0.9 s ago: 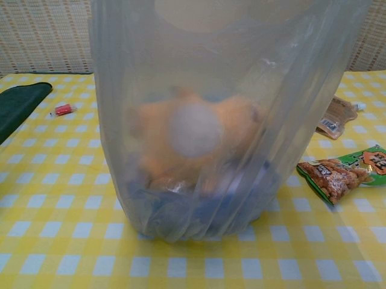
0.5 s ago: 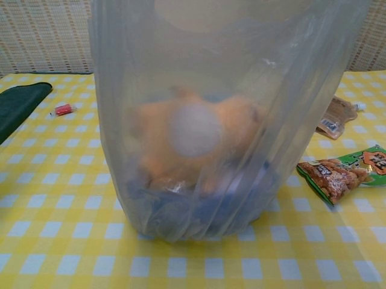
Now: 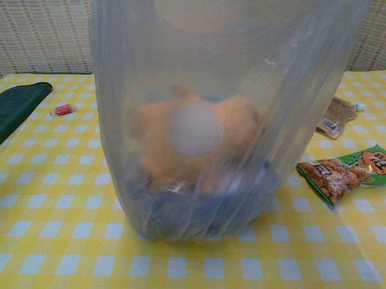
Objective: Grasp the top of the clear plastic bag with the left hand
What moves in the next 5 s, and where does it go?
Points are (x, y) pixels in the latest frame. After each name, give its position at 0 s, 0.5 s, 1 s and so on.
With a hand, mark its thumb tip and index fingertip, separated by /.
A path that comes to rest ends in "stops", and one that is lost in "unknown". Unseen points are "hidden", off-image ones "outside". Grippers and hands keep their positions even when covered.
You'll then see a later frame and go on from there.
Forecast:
black left robot hand: outside outside outside (36, 0)/(93, 0) (51, 0)/(112, 0) (90, 0)/(151, 0) (106, 0)/(166, 0) (127, 0)/(186, 0) (178, 0)/(241, 0) (208, 0)/(270, 0) (226, 0)/(289, 0)

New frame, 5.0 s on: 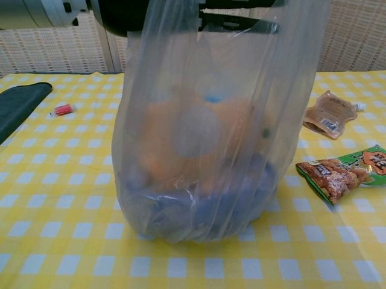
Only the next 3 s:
clear plastic bag with items inside: (213, 115) (215, 116) (217, 117) (220, 117) (223, 117) (212, 123) (202, 118)
black left robot hand: (226, 0)/(289, 0) (244, 0)/(307, 0) (274, 0)/(341, 0) (299, 0)/(367, 0) (314, 0)/(380, 0) (274, 0)/(256, 0) (232, 0)/(211, 0)

